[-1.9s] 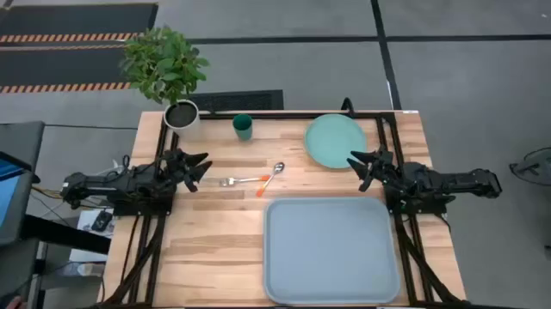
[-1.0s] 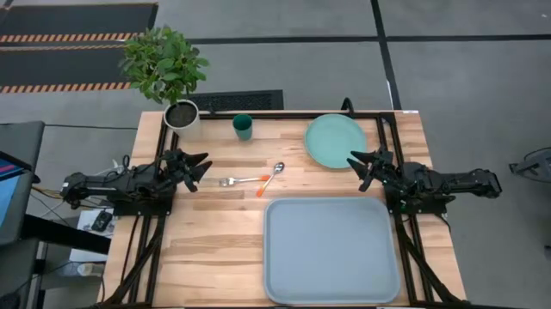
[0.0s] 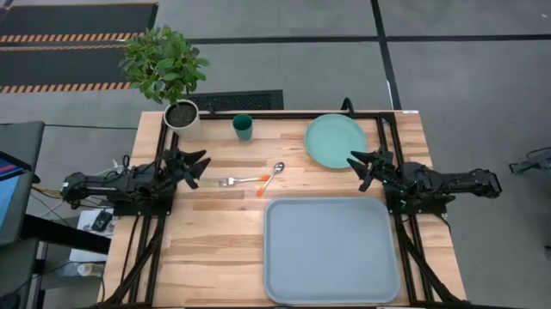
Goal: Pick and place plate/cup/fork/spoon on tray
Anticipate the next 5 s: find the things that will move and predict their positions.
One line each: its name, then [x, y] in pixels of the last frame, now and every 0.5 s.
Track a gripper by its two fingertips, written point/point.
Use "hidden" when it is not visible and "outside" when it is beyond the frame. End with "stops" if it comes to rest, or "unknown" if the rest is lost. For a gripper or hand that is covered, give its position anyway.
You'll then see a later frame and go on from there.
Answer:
light green plate: [335, 141] [335, 141] [335, 141] [335, 141] [335, 141] [335, 141] [335, 141] [335, 141] [329, 140] [337, 172] [352, 220]
robot's left gripper: [206, 151]/[210, 158] [207, 153]/[208, 155] [204, 149]/[202, 146] [193, 138]/[187, 135] [191, 133]/[185, 131] [193, 135]/[189, 133] stops
robot's right gripper: [346, 159]/[351, 152] [348, 156]/[350, 152] [348, 157]/[349, 156] [368, 132]/[369, 127] [369, 103]/[380, 102] [360, 139]/[371, 139] [355, 160]/[365, 163] [354, 155]/[361, 158] [356, 154]/[356, 154] [353, 152]/[353, 152] [369, 202]/[369, 202]

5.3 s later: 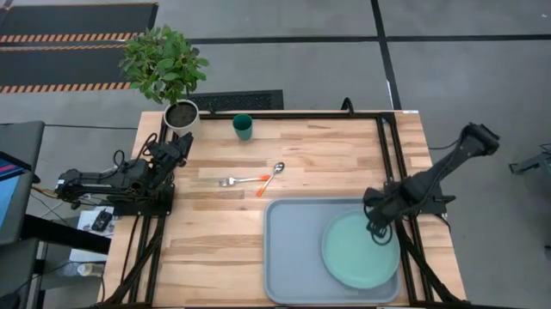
light green plate: [361, 249] [359, 262] [360, 264] [361, 260] stops
robot's right gripper: [373, 219]/[373, 219] [369, 229]/[369, 229] [369, 230]/[370, 229] [370, 227]/[371, 224] [367, 228]/[368, 225] [368, 227]/[369, 224] [369, 228]/[371, 222] [366, 232]/[369, 224] [351, 214]/[352, 213] [348, 217]/[348, 217] [350, 222]/[350, 222]

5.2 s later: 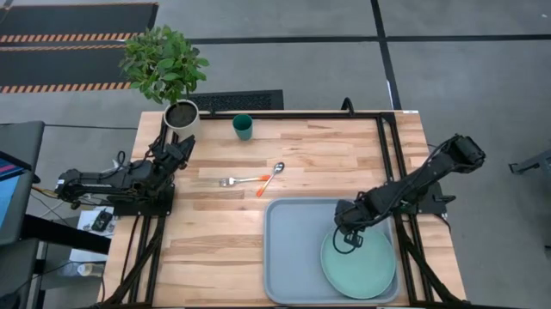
robot's right gripper: [352, 226]/[353, 225] [347, 222]/[347, 222] [345, 218]/[346, 218] [347, 222]/[347, 222] [349, 222]/[350, 221] [334, 191]/[336, 188] [293, 145]/[302, 140] [258, 128]/[267, 123] [244, 124]/[253, 119] stops

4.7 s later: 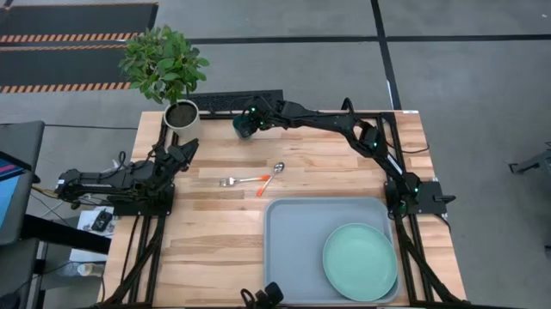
dark green cup: [243, 126] [243, 127] [244, 132] [248, 138] [257, 146] [303, 138] [344, 177] [370, 201] [372, 203] stops
robot's right gripper: [246, 125]/[255, 121] [247, 126]/[254, 123] [251, 128]/[253, 128] [252, 132]/[252, 132] [264, 138]/[264, 138] [314, 131]/[314, 130] [366, 173]/[366, 173] [387, 199]/[387, 199] [385, 201]/[385, 201] stops

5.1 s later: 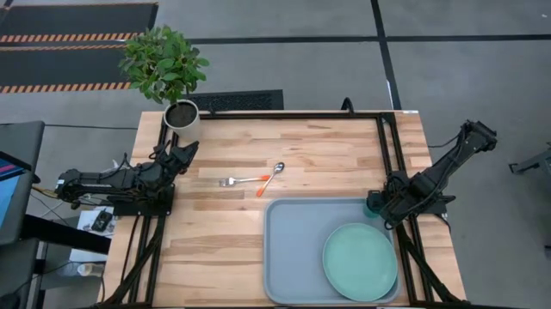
fork with orange handle: [244, 180] [244, 180] [244, 180] [244, 180] [244, 180] [244, 180] [244, 180] [244, 181] [244, 175] [243, 168] [241, 164]
robot's right gripper: [383, 201]/[389, 201] [379, 202]/[391, 202] [379, 193]/[392, 194] [340, 161]/[350, 161] [291, 149]/[298, 144] [259, 157]/[264, 147] [245, 177]/[246, 165] [248, 190]/[249, 178] [252, 181]/[252, 178] [247, 174]/[247, 173] [246, 168]/[246, 168]

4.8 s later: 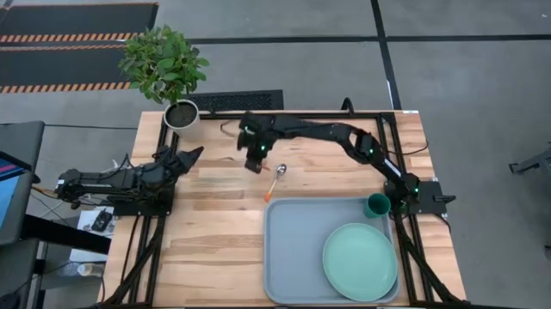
fork with orange handle: [243, 164] [238, 163] [234, 162] [231, 161] [230, 161] [231, 163] [232, 162] [230, 159] [229, 157] [234, 153] [236, 156]
robot's left gripper: [201, 150]/[203, 148] [208, 153]/[209, 157] [208, 153]/[209, 157] [210, 156]/[211, 163] [208, 154]/[211, 160] [210, 157]/[210, 159] [210, 158]/[210, 158] [209, 156]/[211, 159] [210, 156]/[212, 161] [211, 162]/[213, 165] [210, 162]/[213, 164]
robot's right gripper: [246, 166]/[246, 166] [243, 171]/[243, 171] [242, 175]/[242, 175] [234, 163]/[234, 163] [234, 163]/[234, 163] [233, 164]/[233, 164] [233, 163]/[233, 163] [232, 159]/[232, 159] [232, 156]/[232, 156] [232, 154]/[232, 154] [236, 156]/[236, 156]

